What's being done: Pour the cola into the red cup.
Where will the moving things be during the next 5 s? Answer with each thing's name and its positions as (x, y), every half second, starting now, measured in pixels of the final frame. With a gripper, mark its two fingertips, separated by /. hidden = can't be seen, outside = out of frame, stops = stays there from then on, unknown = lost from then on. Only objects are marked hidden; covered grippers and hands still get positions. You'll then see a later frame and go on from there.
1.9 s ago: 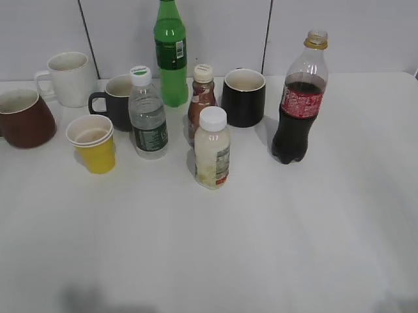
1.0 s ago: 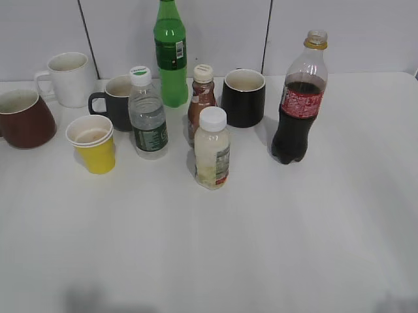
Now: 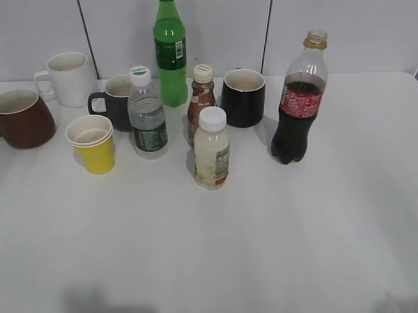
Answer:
dark red mug: (25, 119) (25, 119) (25, 119) (25, 119) (24, 118) (19, 113) (4, 59) (34, 40) (53, 36) (54, 38) (84, 57)
cola bottle with red label: (300, 100) (300, 100) (300, 100) (300, 100) (300, 100) (300, 100) (300, 100) (300, 100) (300, 94) (291, 87) (297, 70)
robot's left gripper: outside outside outside outside outside outside outside outside/(0, 24) (22, 13)/(25, 14) (19, 18)/(22, 19) (44, 33)/(48, 34)
robot's right gripper: outside outside outside outside outside outside outside (334, 129)/(367, 123) (299, 119)/(330, 110) (272, 100)/(295, 90) (280, 87)/(302, 74)

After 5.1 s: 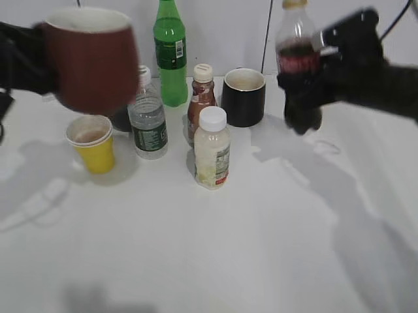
dark red mug: (90, 61) (143, 103) (175, 128) (176, 128) (179, 132) (181, 136) (183, 134) (183, 134) (183, 134) (180, 117) (124, 81)
cola bottle with red label: (299, 67) (266, 66) (248, 64) (251, 61) (251, 54) (252, 48) (252, 48) (252, 45) (252, 45) (252, 47) (285, 45)
robot's left gripper: (61, 41)/(64, 42) (135, 91)/(137, 93) (151, 96)/(153, 98) (151, 96)/(154, 98) (153, 99)/(155, 101) (158, 105)/(160, 107) (160, 103)/(162, 105) (159, 103)/(162, 105) (159, 103)/(162, 105) (160, 93)/(162, 95) (115, 38)/(118, 40)
robot's right gripper: (282, 79)/(305, 63) (252, 80)/(265, 46) (253, 84)/(255, 46) (256, 73)/(258, 35) (255, 56)/(257, 17) (256, 55)/(256, 16) (257, 55)/(255, 15) (256, 52)/(254, 12) (256, 52)/(254, 12) (254, 55)/(257, 15) (255, 42)/(282, 14)

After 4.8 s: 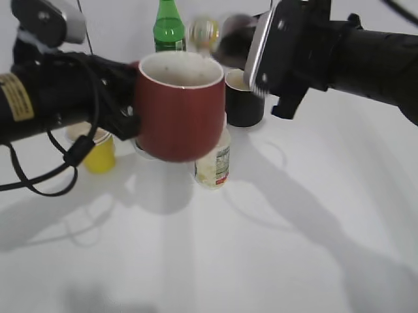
dark red mug: (179, 106) (43, 42) (10, 71) (26, 110) (32, 119) (34, 122) stops
cola bottle with red label: (251, 48) (334, 39) (344, 57) (345, 58) (345, 58) (345, 58) (345, 58) (345, 58) (342, 67) (335, 69) (330, 86)
robot's left gripper: (151, 73)/(153, 74) outside/(2, 20) outside outside (6, 113)/(8, 113) (7, 115)/(9, 115) (5, 120)/(14, 121) outside/(13, 127) outside/(10, 135) outside outside
robot's right gripper: (248, 61)/(260, 22) (315, 39)/(347, 28) (326, 62)/(357, 52) (326, 61)/(357, 53) (326, 61)/(357, 53) (326, 61)/(357, 53) (326, 61)/(357, 53) (326, 61)/(357, 53) (322, 72)/(353, 64) (317, 67)/(347, 60) (312, 93)/(340, 90)

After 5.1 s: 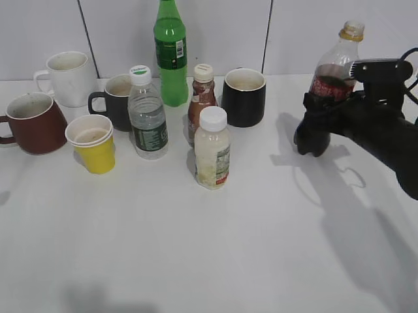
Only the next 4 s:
cola bottle with red label: (329, 91) (324, 94) (320, 97) (316, 100) stops
robot's right gripper: (311, 98)/(338, 95) (298, 108)/(325, 102) (296, 101)/(329, 93) (331, 42)/(372, 32) (378, 43)/outside outside outside outside outside

